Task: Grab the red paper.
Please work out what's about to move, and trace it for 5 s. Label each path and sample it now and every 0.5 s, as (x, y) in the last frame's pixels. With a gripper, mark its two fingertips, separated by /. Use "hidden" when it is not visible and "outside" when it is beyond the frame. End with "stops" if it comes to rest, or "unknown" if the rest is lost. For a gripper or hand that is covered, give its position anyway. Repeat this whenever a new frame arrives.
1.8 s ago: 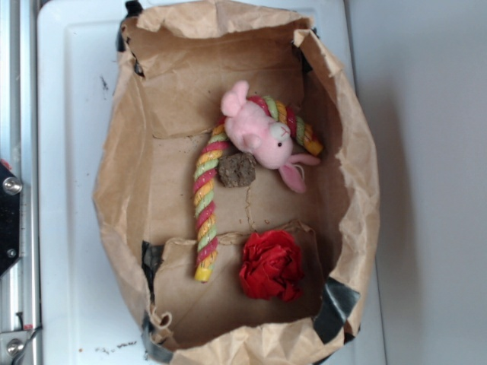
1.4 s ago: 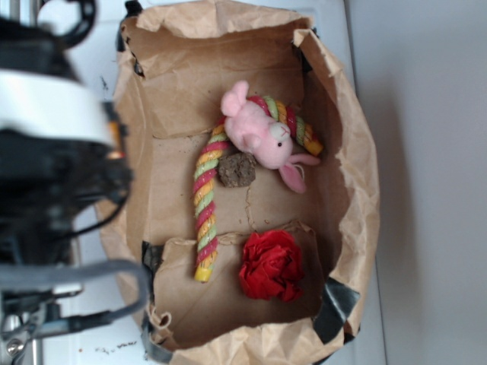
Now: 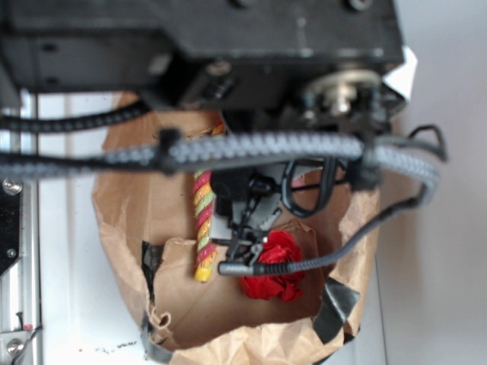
black robot gripper: (240, 213)/(278, 148) (237, 215)/(283, 156) (233, 216)/(287, 164) (232, 226)/(291, 179) (230, 231)/(293, 186) (224, 221)/(293, 179) (224, 221)/(293, 179) (205, 230)/(273, 187) (220, 250)/(286, 208) (249, 272)/(314, 230) (224, 291)/(287, 246)

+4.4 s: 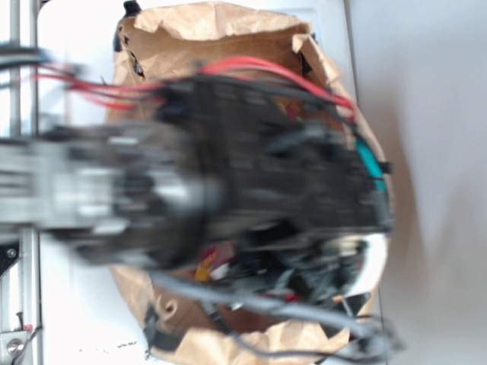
black robot gripper: (232, 266)/(297, 224) (234, 288)/(298, 244) (181, 305)/(243, 257) (152, 310)/(211, 259) (145, 308)/(202, 255) (146, 300)/(206, 249) (162, 272)/(228, 229) (195, 258)/(264, 221) (228, 243)/(301, 213) (234, 262)/(301, 234) (232, 273)/(295, 245)

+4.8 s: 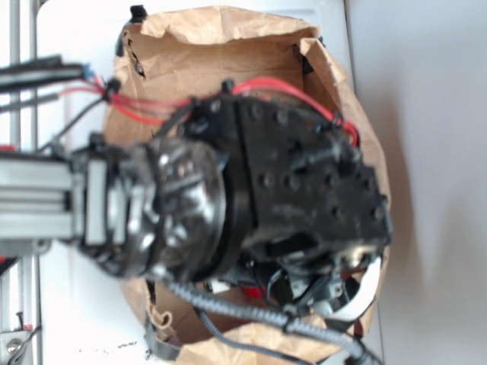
black robot gripper: (232, 270)/(297, 243) (232, 275)/(293, 247) (232, 275)/(293, 247) (232, 275)/(293, 247) (232, 275)/(293, 247) (231, 278)/(292, 248) (228, 286)/(289, 252) (233, 287)/(292, 253) (240, 285)/(297, 255) (248, 281)/(285, 259) (253, 278)/(279, 262)

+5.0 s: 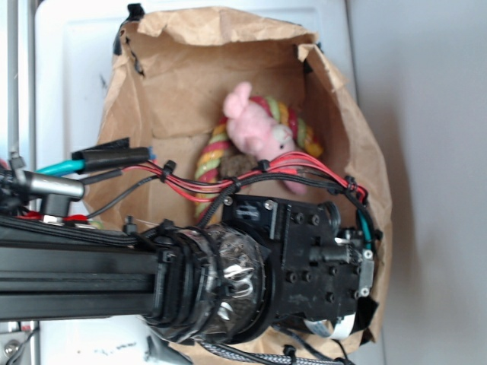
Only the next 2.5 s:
crumpled red paper: hidden hidden (247, 270) (244, 246) (237, 222) (244, 205)
black robot gripper: (253, 278)/(279, 262) (239, 273)/(267, 256) (231, 269)/(261, 251) (227, 245)/(259, 226) (218, 222)/(252, 201) (225, 208)/(259, 186)

